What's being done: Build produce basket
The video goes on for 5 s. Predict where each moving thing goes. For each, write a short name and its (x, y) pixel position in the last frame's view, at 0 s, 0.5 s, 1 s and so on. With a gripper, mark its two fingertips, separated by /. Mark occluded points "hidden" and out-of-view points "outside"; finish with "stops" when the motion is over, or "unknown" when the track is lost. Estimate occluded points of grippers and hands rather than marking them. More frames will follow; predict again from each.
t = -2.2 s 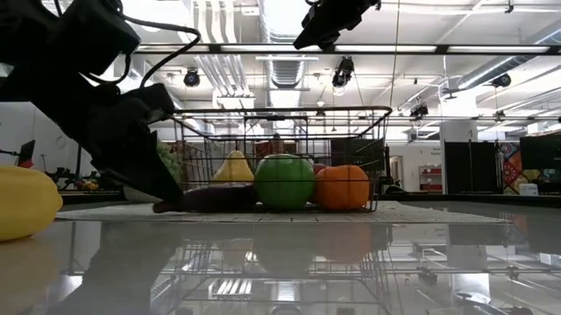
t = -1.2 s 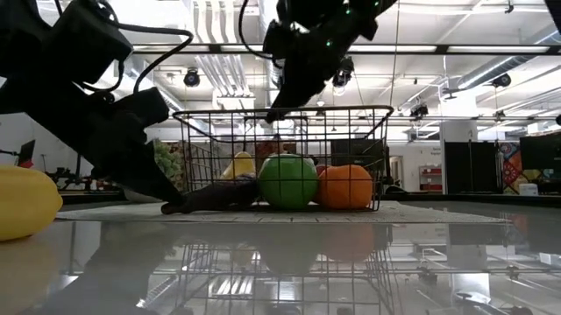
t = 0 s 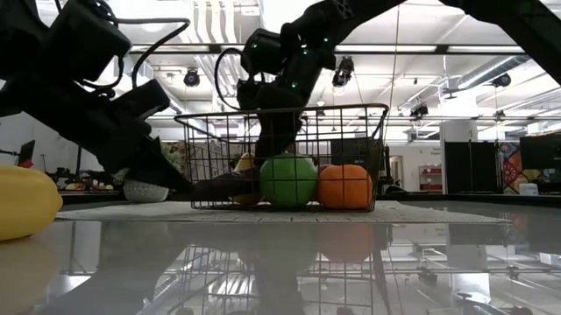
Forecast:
dark purple eggplant: (222, 186) (221, 195) (221, 198) (221, 198) (223, 196) (227, 191) (230, 185) (233, 179) (234, 175) (228, 177) (227, 191)
robot's left gripper: (189, 186)/(189, 186) (190, 177)/(190, 177) (185, 185)/(185, 185) (179, 192)/(181, 191) (183, 201)/(188, 201) (191, 201)/(191, 201) (198, 194)/(198, 194) (201, 193)/(201, 193) (202, 189)/(202, 189) (199, 191)/(201, 192) (194, 195)/(198, 194)
robot's right gripper: (255, 166)/(258, 171) (265, 159)/(268, 166) (254, 154)/(262, 163) (253, 153)/(263, 162) (251, 157)/(261, 166) (250, 163)/(262, 172) (248, 154)/(262, 170) (246, 155)/(258, 169) (243, 151)/(260, 170) (233, 133)/(245, 151) (226, 108)/(235, 127)

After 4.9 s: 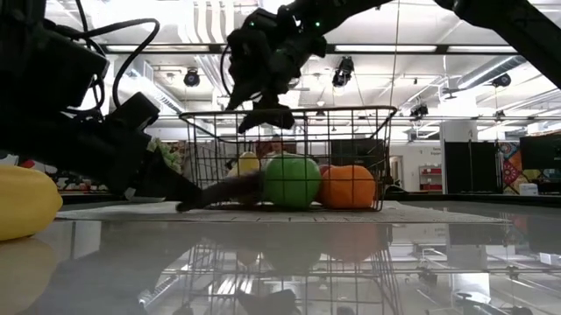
dark purple eggplant: (228, 190) (224, 196) (224, 196) (228, 186) (231, 176) (232, 172) (233, 174) (240, 172) (253, 161) (252, 151) (270, 115)
yellow pear: (247, 179) (247, 179) (248, 179) (249, 180) (253, 174) (255, 171) (255, 175) (254, 181) (259, 181) stops
reddish peach: (326, 184) (326, 184) (327, 184) (331, 184) (336, 180) (339, 178) (337, 181) (335, 184) hidden hidden hidden
robot's left gripper: (195, 193)/(199, 193) (194, 197)/(196, 196) (195, 196)/(195, 196) (198, 185)/(198, 185) (201, 176)/(201, 176) (205, 171)/(205, 171) (203, 180)/(204, 179) (192, 195)/(196, 190) (189, 195)/(192, 191) (185, 162)/(185, 152) (175, 128)/(167, 111)
robot's right gripper: (227, 113)/(236, 131) (242, 114)/(248, 130) (253, 143)/(249, 146) (252, 166)/(246, 166) (253, 172)/(246, 171) (251, 171)/(245, 171) (250, 172)/(247, 172) (259, 168)/(256, 167) (271, 159)/(268, 157) (260, 149)/(257, 147) (276, 122)/(273, 121)

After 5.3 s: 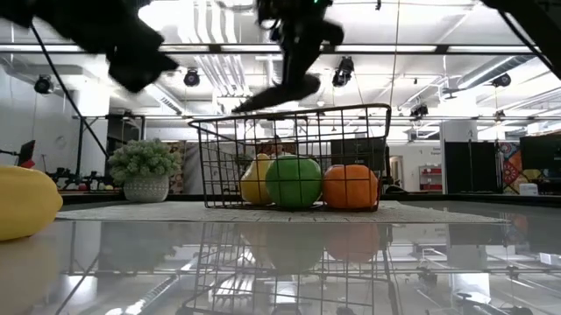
dark purple eggplant: (280, 94) (304, 25) (317, 3) (319, 7) (316, 81) (319, 127) (326, 154) (316, 165) stops
yellow pear: (261, 181) (261, 181) (261, 181) (239, 180) stops
reddish peach: hidden hidden hidden (321, 185) (295, 184) (285, 184) stops
robot's left gripper: (177, 57)/(165, 36) (199, 102)/(191, 103) (206, 123)/(200, 124) (209, 106)/(205, 105) (205, 53)/(201, 50) (211, 22)/(207, 19) (212, 37)/(209, 34) (212, 37)/(210, 33) (183, 20)/(179, 11) (123, 68)/(120, 59) outside
robot's right gripper: (287, 91)/(284, 91) (312, 23)/(310, 27) (325, 5)/(323, 10) (326, 9)/(323, 13) (311, 61)/(311, 64) (319, 141)/(318, 142) (311, 139)/(312, 140) (323, 128)/(322, 130) (324, 54)/(323, 59) (333, 9)/(330, 14) (332, 12)/(330, 17)

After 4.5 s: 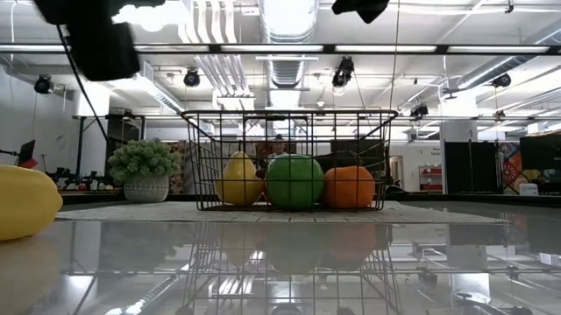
dark red pomegranate: hidden hidden hidden hidden (4, 176) (19, 178) (23, 179) (23, 179) (21, 179) (19, 180) (155, 61)
robot's left gripper: (123, 68)/(120, 59) outside outside outside outside outside (20, 125)/outside (40, 132)/outside (40, 157)/outside (32, 159)/outside (154, 44)/(147, 34)
robot's right gripper: (333, 9)/(330, 14) (332, 12)/(330, 17) (335, 23)/(331, 27) (341, 34)/(338, 37) (340, 32)/(337, 35) (337, 27)/(333, 30) (334, 22)/(331, 25) (333, 21)/(330, 26) (333, 22)/(330, 26) (335, 25)/(332, 29) (325, 14)/(322, 19)

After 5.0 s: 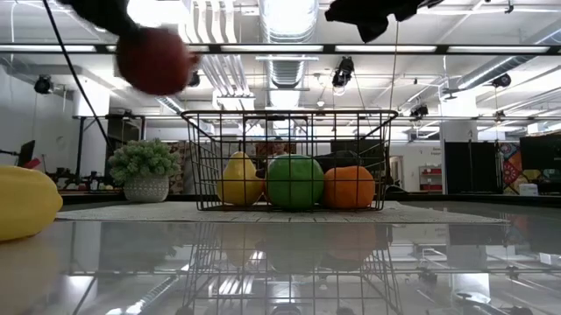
dark red pomegranate: (155, 61) (211, 11) hidden hidden hidden hidden hidden (229, 20) (245, 73) (239, 119) (234, 161)
robot's left gripper: (154, 44)/(147, 34) outside outside outside outside outside outside outside outside outside outside
robot's right gripper: (325, 14)/(322, 19) outside outside outside outside outside outside outside (231, 59)/(231, 59) (213, 110)/(213, 110) (213, 129)/(214, 129)

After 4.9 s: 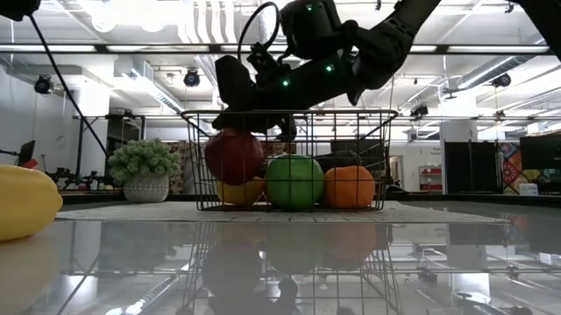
dark red pomegranate: (234, 156) (235, 179) stops
orange carrot: hidden hidden hidden hidden hidden hidden hidden hidden hidden (554, 180) (411, 38)
robot's right gripper: (214, 129)/(214, 129) (212, 129)/(219, 132) (225, 93)/(230, 97) (296, 42)/(297, 45) (499, 79)/(500, 81) outside outside outside outside outside (408, 16)/(407, 34)

